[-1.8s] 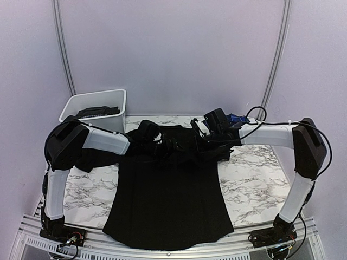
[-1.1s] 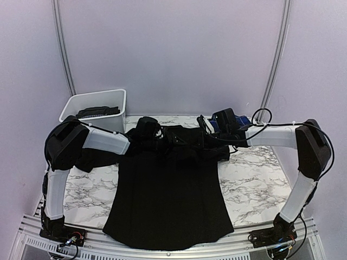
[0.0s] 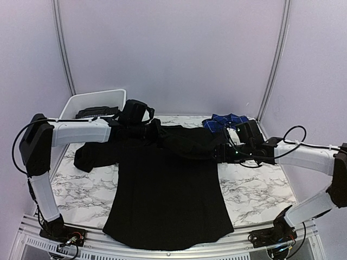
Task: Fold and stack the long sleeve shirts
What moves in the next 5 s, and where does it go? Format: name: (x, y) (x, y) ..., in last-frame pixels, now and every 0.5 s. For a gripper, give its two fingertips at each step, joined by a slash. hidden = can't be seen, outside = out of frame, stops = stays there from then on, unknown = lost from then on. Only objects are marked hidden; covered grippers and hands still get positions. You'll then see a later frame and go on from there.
black long sleeve shirt: (164, 186) (163, 185) (161, 185) (161, 184) (161, 184) (156, 183) (152, 182) (152, 181) (151, 182) stops
robot's left gripper: (168, 135)/(168, 135) (145, 122)/(145, 122) (131, 117)/(131, 117) (131, 118)/(131, 118) (129, 114)/(129, 114) (115, 109)/(115, 109) (101, 115)/(101, 115) (98, 106)/(98, 106) (94, 112)/(94, 112) (104, 122)/(104, 122) (117, 117)/(117, 117)
robot's right gripper: (210, 155)/(223, 156) (222, 189)/(232, 189) (223, 211)/(230, 210) (228, 222)/(232, 222) (226, 218)/(226, 218) (202, 211)/(202, 211) (183, 220)/(183, 220) (180, 223)/(180, 223) (178, 223)/(178, 223) (175, 204)/(186, 200) (182, 187)/(185, 186)

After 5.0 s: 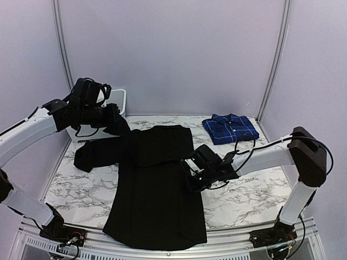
robot's left gripper: (119, 117)/(119, 117) (130, 112)/(130, 112) (131, 111)/(131, 111) (132, 110)/(132, 110) (145, 121)/(145, 121) (173, 172)/(173, 172) (187, 198)/(187, 198) (186, 202)/(193, 207) (175, 180)/(187, 185) (148, 164)/(158, 164) (151, 171)/(159, 171)
robot's right gripper: (182, 190)/(185, 189) (180, 185)/(185, 184) (173, 160)/(182, 161) (172, 158)/(173, 158) (171, 158)/(177, 159) (191, 137)/(202, 139) (198, 142)/(209, 144) (198, 145)/(210, 147) (195, 150)/(207, 150) (185, 147)/(194, 148) (189, 146)/(189, 146)

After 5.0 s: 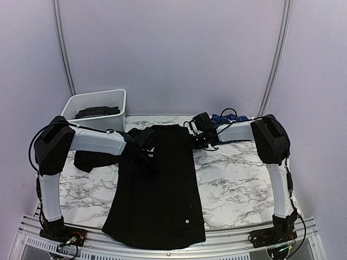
black long sleeve shirt: (153, 186) (169, 183) (172, 183) stops
robot's left gripper: (151, 171)/(159, 171) (170, 171)/(178, 171) (152, 153)/(161, 152) (98, 150)/(108, 146) (95, 147)/(105, 144) (96, 151)/(104, 148) (103, 147)/(103, 147) (128, 138)/(128, 138) (143, 144)/(143, 144) (143, 145)/(143, 145) (142, 144)/(146, 145)
robot's right gripper: (189, 146)/(189, 146) (202, 141)/(202, 141) (203, 133)/(209, 133) (185, 135)/(189, 134) (181, 141)/(185, 140) (181, 133)/(186, 132) (180, 118)/(187, 117) (169, 120)/(176, 117) (156, 134)/(160, 126) (149, 143)/(150, 140) (155, 142)/(155, 142)

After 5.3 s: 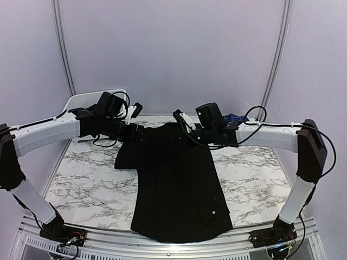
robot's left gripper: (137, 137)/(149, 139) (121, 136)/(135, 133) (120, 154)/(132, 152) (127, 164)/(139, 162) (128, 163)/(140, 160) (128, 163)/(140, 161) (129, 163)/(140, 160) (129, 165)/(140, 163) (126, 192)/(138, 191) (129, 218)/(140, 217) (134, 225)/(140, 224)
robot's right gripper: (172, 143)/(172, 143) (212, 146)/(212, 146) (228, 112)/(228, 112) (214, 153)/(223, 152) (213, 168)/(220, 170) (212, 164)/(215, 166) (210, 163)/(213, 165) (209, 166)/(210, 166) (209, 154)/(209, 154) (206, 143)/(206, 143) (203, 138)/(203, 138)

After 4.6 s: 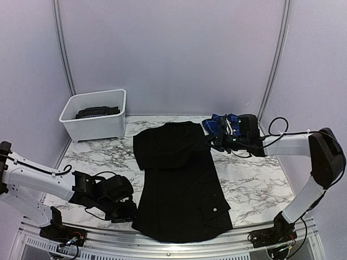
black long sleeve shirt: (179, 184) (179, 184) (186, 180) (190, 180) stops
robot's left gripper: (130, 220)/(140, 219) (136, 226)/(138, 225) (157, 214)/(157, 214) (179, 213)/(179, 213) (173, 218)/(182, 221) (143, 155)/(154, 154) (141, 135)/(150, 134) (144, 140)/(154, 138) (146, 139)/(154, 138) (151, 136)/(152, 136) (154, 125)/(154, 125)
robot's right gripper: (205, 142)/(205, 142) (205, 142)/(205, 142) (210, 125)/(210, 125) (237, 103)/(237, 103) (237, 115)/(237, 115) (214, 156)/(219, 155) (210, 188)/(216, 186) (217, 201)/(226, 199) (223, 205)/(228, 204) (226, 206)/(226, 206) (226, 211)/(226, 211)

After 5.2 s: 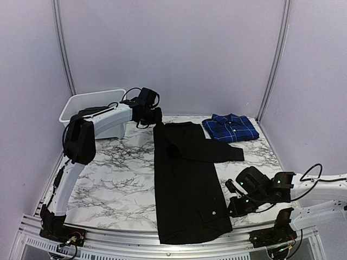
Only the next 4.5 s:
robot's left gripper: (157, 120)/(157, 120) (158, 129)/(162, 128) (154, 131)/(163, 129) (155, 136)/(166, 135) (158, 158)/(168, 157) (156, 172)/(165, 171) (157, 172)/(166, 171) (158, 170)/(167, 170) (159, 169)/(168, 168) (159, 166)/(168, 166)
robot's right gripper: (225, 214)/(225, 214) (220, 212)/(228, 212) (222, 208)/(224, 208) (223, 211)/(224, 211) (219, 211)/(221, 211) (218, 214)/(218, 214) (223, 220)/(223, 220) (230, 166)/(243, 170) (236, 140)/(247, 147) (226, 147)/(239, 150)

